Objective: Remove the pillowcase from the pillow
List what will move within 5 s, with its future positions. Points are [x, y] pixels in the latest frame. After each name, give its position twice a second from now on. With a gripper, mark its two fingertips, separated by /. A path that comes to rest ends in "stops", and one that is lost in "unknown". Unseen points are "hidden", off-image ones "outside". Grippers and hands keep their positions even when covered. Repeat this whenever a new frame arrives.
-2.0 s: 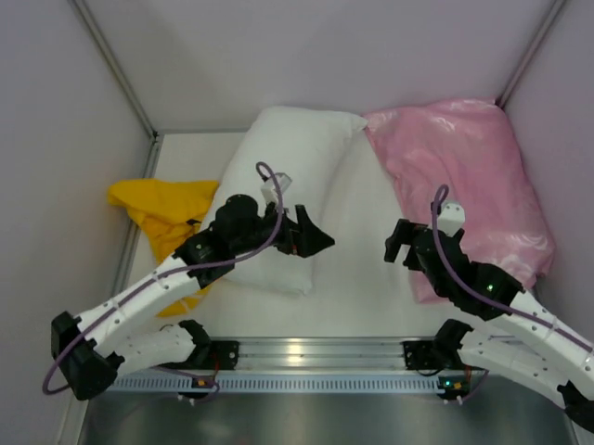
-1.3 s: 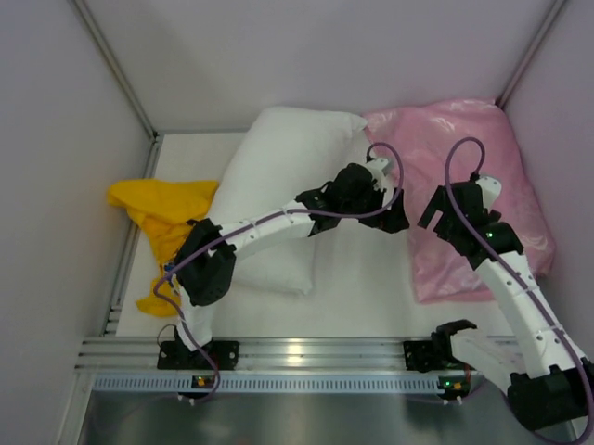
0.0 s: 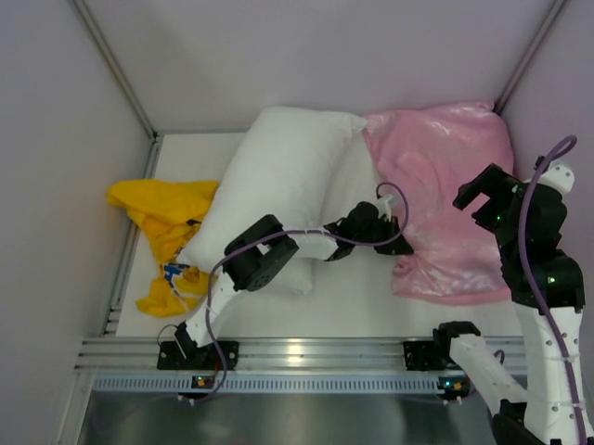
pink pillowcase: [453, 197] [385, 199] [370, 200] [369, 200] [371, 198] [377, 198] [375, 221] [384, 234] [387, 275] [387, 289] [388, 286]
plain white pillow: [274, 197] [241, 194] stops
yellow pillowcase: [171, 239] [143, 233] stops
robot's left gripper: [411, 249]/[411, 250] [323, 213]/[323, 212] [307, 212]/[308, 212] [308, 215]/[309, 215] [310, 217]/[311, 217] [320, 218]/[321, 218] [312, 147]/[312, 148] [404, 127]/[405, 127] [389, 186]/[412, 194] [372, 228]/[386, 245] [362, 327]/[362, 327]
robot's right gripper: [464, 186]/[500, 207] [433, 208]/[467, 224] [390, 260]/[421, 270] [392, 265]/[423, 274] [406, 263]/[406, 263] [429, 210]/[430, 210] [467, 184]/[467, 183] [469, 208]/[470, 209] [457, 218]/[491, 232] [432, 219]/[470, 229] [457, 211]/[494, 226]

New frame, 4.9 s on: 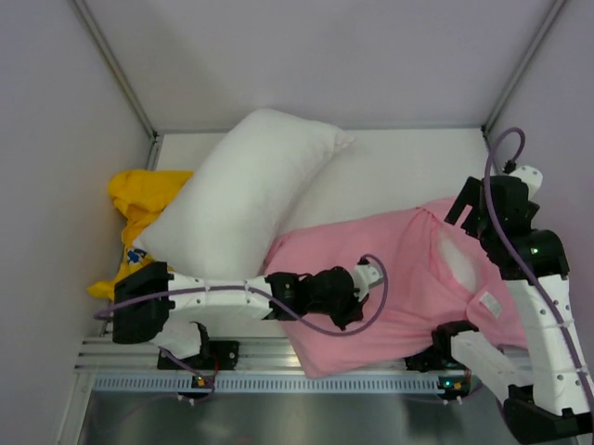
pink pillowcase: [387, 289] [390, 270] [391, 256] [389, 252] [388, 253] [388, 253] [388, 253] [388, 253] [388, 253] [388, 253] [381, 254]
white pillow with yellow stripe: [390, 286] [392, 265] [392, 251] [391, 249] [390, 249] [390, 249] [390, 249] [390, 249] [390, 249] [390, 249] [384, 249]
robot's left gripper: [362, 316]/[362, 316] [365, 346]/[365, 346] [327, 273]/[327, 273] [397, 247]/[410, 257] [391, 228]/[406, 237] [395, 223]/[409, 232] [417, 227]/[425, 239] [421, 238]/[429, 247] [420, 221]/[434, 229] [416, 232]/[420, 234] [386, 227]/[386, 227]
robot's right gripper: [457, 211]/[494, 226] [445, 218]/[480, 231] [429, 220]/[461, 232] [451, 227]/[484, 241] [456, 243]/[481, 253] [463, 258]/[464, 259] [477, 230]/[477, 231] [444, 230]/[466, 242] [440, 232]/[463, 244] [447, 220]/[470, 233] [428, 237]/[431, 239]

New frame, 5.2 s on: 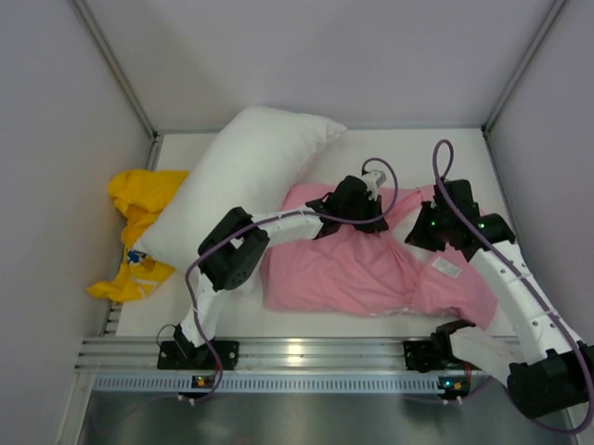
robot's left gripper: [386, 227]/[386, 227] [367, 219]/[367, 219] [367, 221]/[367, 221] [370, 223]/[370, 223] [370, 222]/[370, 222] [370, 222]/[370, 222] [387, 211]/[403, 220] [407, 207]/[423, 219] [413, 216]/[428, 228] [429, 216]/[447, 231] [427, 221]/[442, 235]
robot's right gripper: [408, 240]/[410, 241] [437, 249]/[441, 251] [468, 219]/[476, 225] [419, 196]/[426, 198] [424, 218]/[425, 218] [466, 208]/[466, 208] [450, 211]/[463, 217] [451, 203]/[469, 211] [454, 215]/[467, 219] [471, 202]/[471, 202] [464, 200]/[464, 200]

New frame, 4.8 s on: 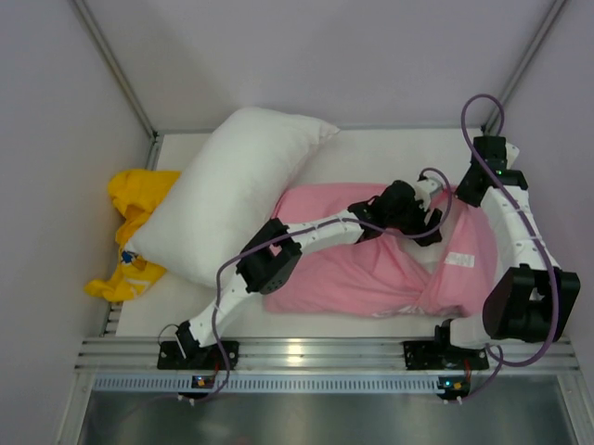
pink pillowcase: [376, 252] [376, 252] [376, 252] [374, 253] [374, 253] [374, 253] [373, 253] [369, 252] [343, 255] [331, 260] [314, 285]
white pillow with yellow stripe: [379, 248] [379, 248] [379, 248] [376, 250] [377, 250] [377, 250] [375, 250] [372, 248] [348, 248] [337, 253] [321, 273]
plain white pillow: [227, 193] [227, 193] [227, 193] [227, 193] [227, 193] [227, 193] [227, 193] [225, 193] [207, 193] [201, 192] [197, 192]
yellow pillowcase: [135, 234] [135, 234] [135, 234] [135, 234] [135, 234] [135, 234] [135, 234] [134, 234] [127, 233] stops
robot's left gripper: [424, 226]/[441, 239] [433, 207]/[450, 227] [438, 203]/[454, 227] [436, 222]/[446, 251] [460, 216]/[469, 247] [452, 226]/[460, 252] [433, 227]/[447, 247] [440, 236]/[440, 236] [401, 228]/[401, 228] [386, 234]/[386, 234] [362, 258]/[362, 258]
robot's right gripper: [467, 200]/[467, 200] [463, 200]/[464, 200] [460, 200]/[460, 200] [459, 202]/[459, 202] [461, 203]/[461, 203] [463, 204]/[463, 205] [474, 202]/[474, 202] [475, 201]/[475, 202] [459, 217]/[459, 217] [428, 206]/[428, 206] [418, 175]/[418, 176]

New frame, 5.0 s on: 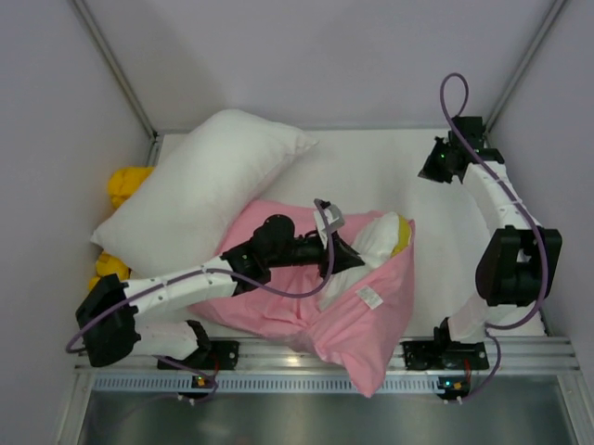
pink pillowcase: [314, 286] [321, 271] [323, 244] [317, 233] [312, 227] [305, 214] [299, 215] [297, 219] [296, 223] [290, 236] [284, 246]
white pillow with yellow stripe: [320, 274] [327, 254] [324, 229] [316, 217] [310, 210] [301, 196] [296, 195] [296, 197] [297, 199] [301, 203] [306, 212]
robot's left gripper: [364, 258]/[364, 259] [381, 228]/[381, 228] [377, 185]/[377, 185] [358, 171]/[358, 171] [343, 157]/[343, 157] [308, 130]/[309, 130] [307, 139]/[307, 139] [308, 140]/[308, 140] [309, 140]/[309, 140] [309, 139]/[309, 139] [330, 153]/[330, 153]
robot's right gripper: [418, 175]/[418, 176] [403, 185]/[428, 195] [396, 222]/[422, 230] [399, 228]/[418, 233] [410, 233]/[410, 233] [420, 243]/[421, 243] [388, 198]/[415, 201] [368, 196]/[369, 196] [372, 237]/[372, 237] [345, 285]/[346, 285] [347, 271]/[379, 264]

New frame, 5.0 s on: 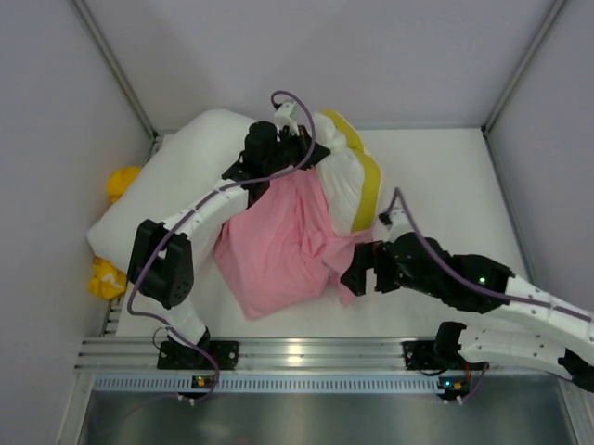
pink pillowcase: [284, 246] [280, 262] [279, 262] [284, 260] [289, 258] [289, 255] [296, 246] [311, 241] [314, 241] [339, 223] [380, 188]
white pillow with yellow stripe: [306, 211] [309, 230] [306, 231] [307, 237] [308, 242] [312, 239] [326, 228] [348, 216] [369, 212] [400, 199] [432, 180]
robot's left gripper: [327, 150]/[327, 150] [343, 173]/[343, 173] [343, 176]/[343, 176] [329, 176]/[352, 185] [319, 219]/[346, 242] [309, 261]/[335, 284] [321, 274]/[321, 275] [334, 268]/[334, 268] [329, 271]/[329, 271] [293, 276]/[322, 293] [269, 280]/[299, 295]
robot's right gripper: [343, 278]/[374, 270] [372, 244]/[411, 237] [350, 236]/[382, 230] [350, 240]/[351, 240] [366, 245]/[367, 245] [371, 246]/[372, 246] [388, 226]/[389, 226] [411, 210]/[413, 211] [448, 196]/[449, 197] [478, 173]/[479, 174] [491, 166]/[492, 167]

